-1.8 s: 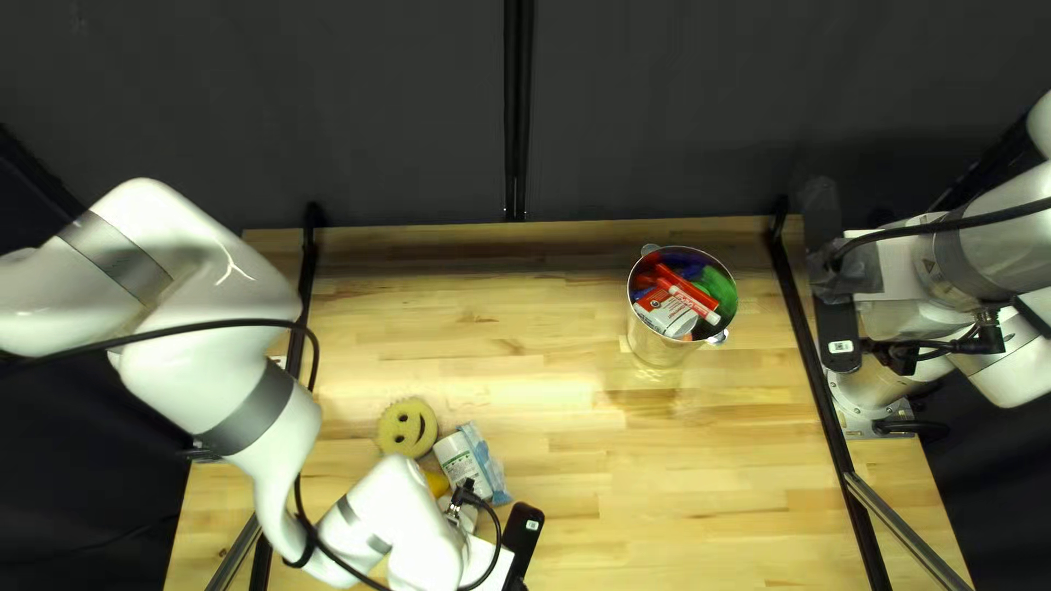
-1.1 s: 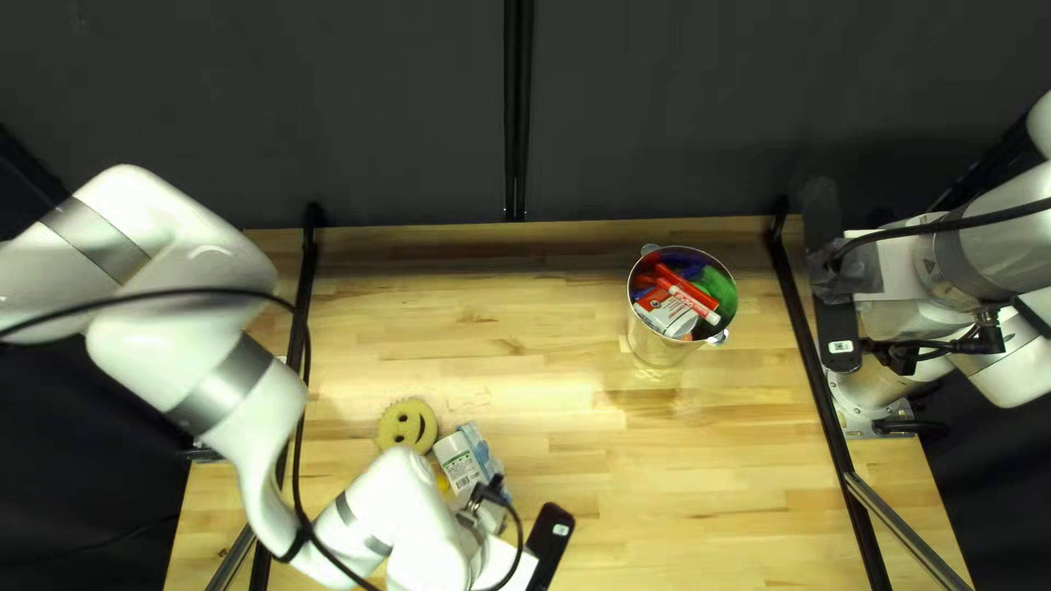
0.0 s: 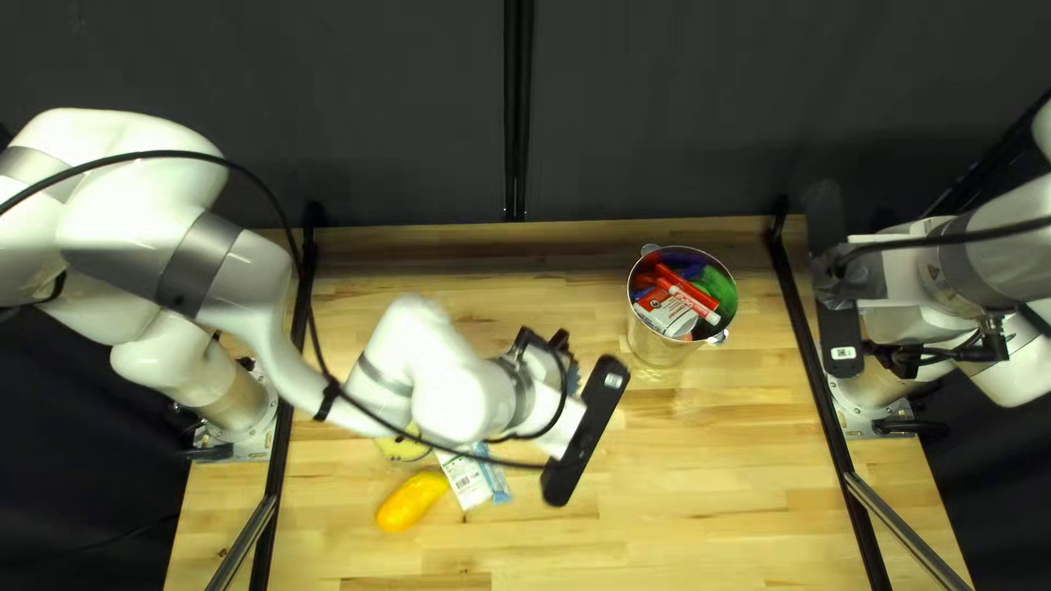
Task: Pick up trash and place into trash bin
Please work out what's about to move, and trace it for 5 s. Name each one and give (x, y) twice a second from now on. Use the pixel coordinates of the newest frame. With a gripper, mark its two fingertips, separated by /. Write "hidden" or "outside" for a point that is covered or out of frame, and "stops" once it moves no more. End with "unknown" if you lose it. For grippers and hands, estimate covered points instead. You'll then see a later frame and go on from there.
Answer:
blue spiky ball: (557, 373) hidden hidden hidden (662, 271) stops
left gripper: (547, 353)/(567, 391) (610, 298)/(617, 339) (661, 253)/(654, 303) (661, 251)/(638, 319) (620, 288)/(580, 351) (583, 340)/(533, 393) (546, 392)/(486, 435) (526, 419)/(468, 458) (514, 434)/(463, 473) (502, 450)/(459, 487) (503, 453)/(465, 485)

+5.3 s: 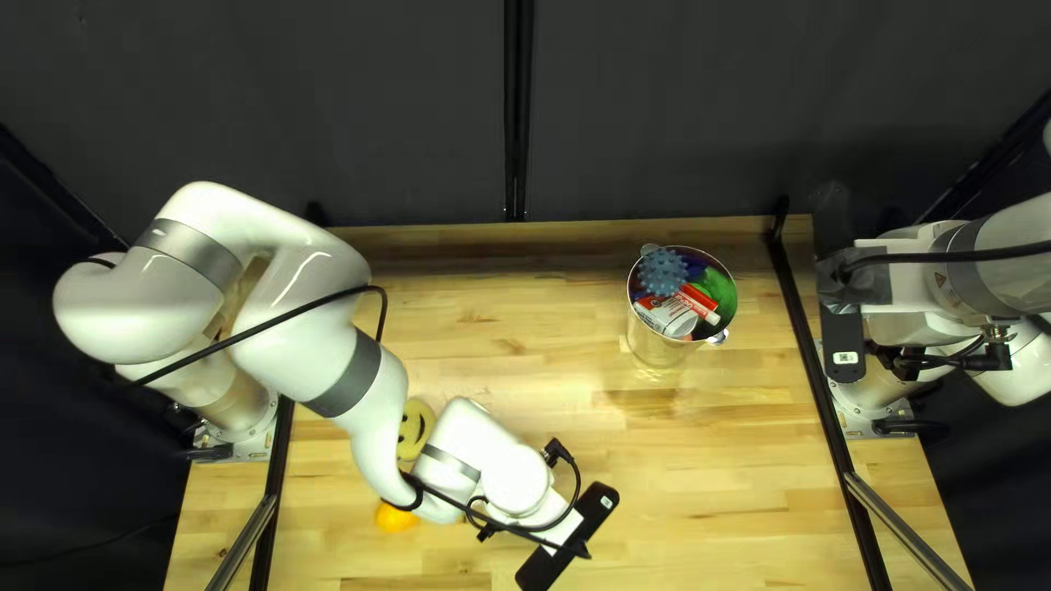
left gripper: (504, 455)/(470, 483) (492, 461)/(479, 473) (488, 447)/(476, 458) (515, 399)/(503, 410) (572, 332)/(560, 341) (647, 298)/(635, 307) (681, 299)/(660, 311) (659, 307)/(623, 328) (592, 353)/(550, 380) (530, 424)/(476, 457) (498, 448)/(445, 487)

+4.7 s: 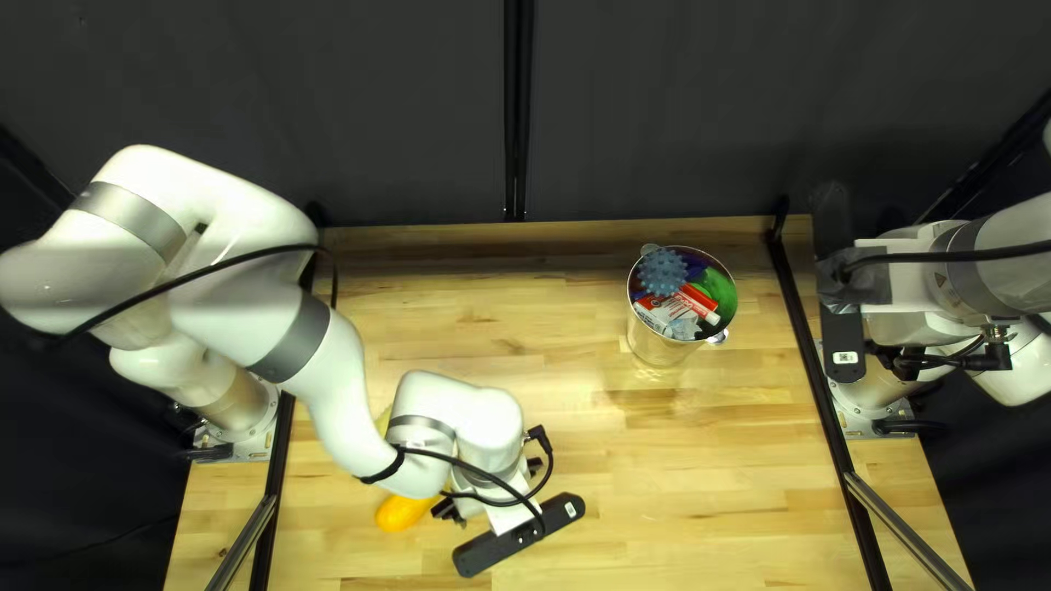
light blue packet: (677, 322) (677, 322) (677, 322) (677, 322) (677, 322) (677, 322) (677, 322) hidden hidden hidden (714, 318)
white labelled bottle: hidden hidden hidden hidden hidden hidden (562, 379) (618, 345) (681, 307) stops
left gripper: (507, 450)/(450, 484) (493, 448)/(441, 488) (489, 451)/(438, 491) (485, 454)/(442, 485) (481, 456)/(446, 479) (500, 436)/(467, 457) (563, 393)/(529, 408) (637, 349)/(601, 356) (695, 315)/(654, 316) (669, 326)/(616, 329) (643, 337)/(577, 343)

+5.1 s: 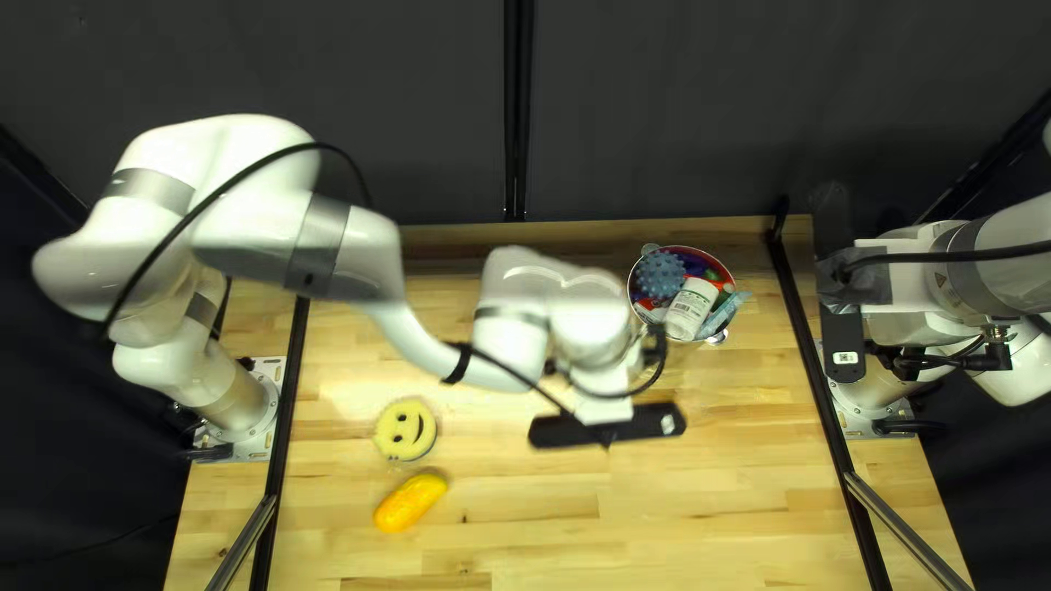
yellow smiley sponge: (406, 428) (406, 428) hidden hidden hidden hidden hidden (478, 409) (566, 365) (652, 321) (690, 303)
left gripper: (637, 340)/(568, 346) (547, 401)/(481, 428) (468, 410)/(407, 447) (436, 407)/(380, 453) (430, 406)/(379, 454) (424, 404)/(379, 455) (425, 407)/(388, 446) (478, 393)/(444, 429) (575, 352)/(536, 378) (661, 310)/(620, 327) (697, 290)/(653, 306)

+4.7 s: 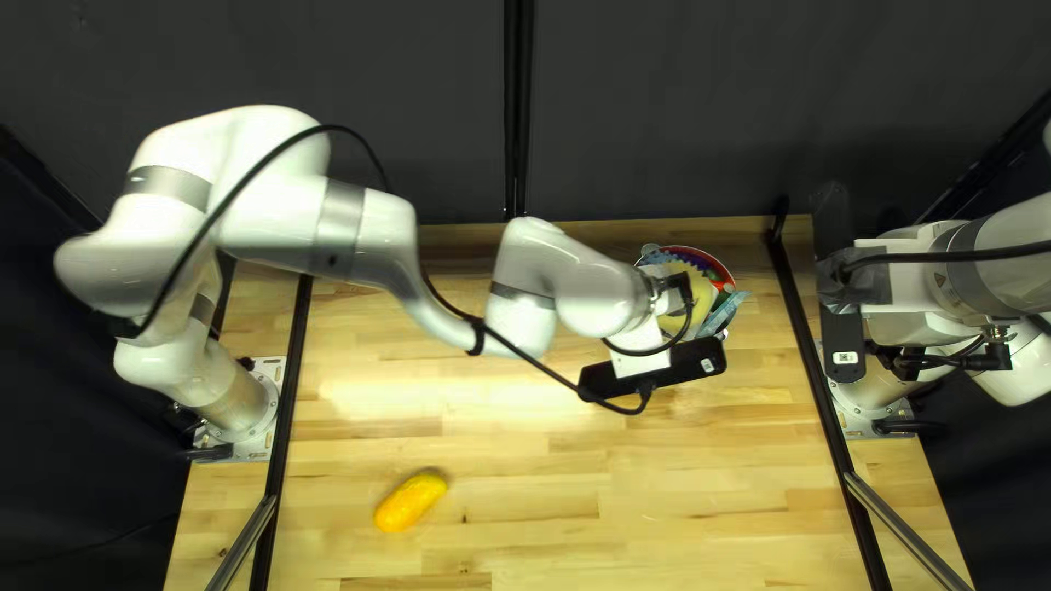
left gripper: (693, 292)/(652, 307) (701, 289)/(654, 305) (686, 299)/(633, 315) (653, 319)/(593, 336) (562, 374)/(518, 417) (468, 430)/(442, 501) (455, 432)/(432, 505) (444, 433)/(425, 507) (415, 453)/(416, 530) (395, 463)/(426, 532) (390, 469)/(435, 527)
right gripper: (865, 350)/(857, 281) (865, 350)/(857, 281) (865, 350)/(857, 281) (865, 350)/(857, 281) (865, 350)/(857, 281) (865, 350)/(857, 281) (865, 350)/(856, 281) (863, 350)/(855, 281) (850, 350)/(837, 282) stops

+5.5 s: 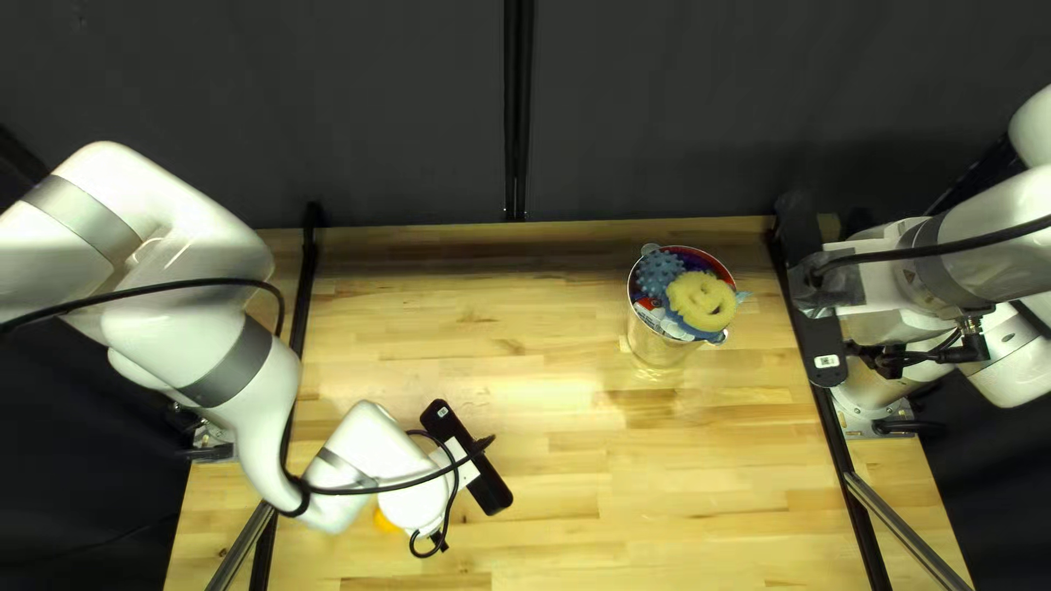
orange-yellow mango: (411, 499) hidden (458, 489) (462, 486) (485, 482) (548, 431) (606, 373) (650, 333) (669, 321) (669, 314) (665, 309)
left gripper: (394, 476)/(429, 522) (396, 473)/(426, 514) (427, 470)/(446, 511) (456, 466)/(466, 509) (480, 462)/(488, 505) (548, 410)/(543, 452) (612, 352)/(596, 393) (661, 311)/(638, 350) (681, 297)/(656, 335) (683, 288)/(655, 330) (683, 281)/(651, 330)

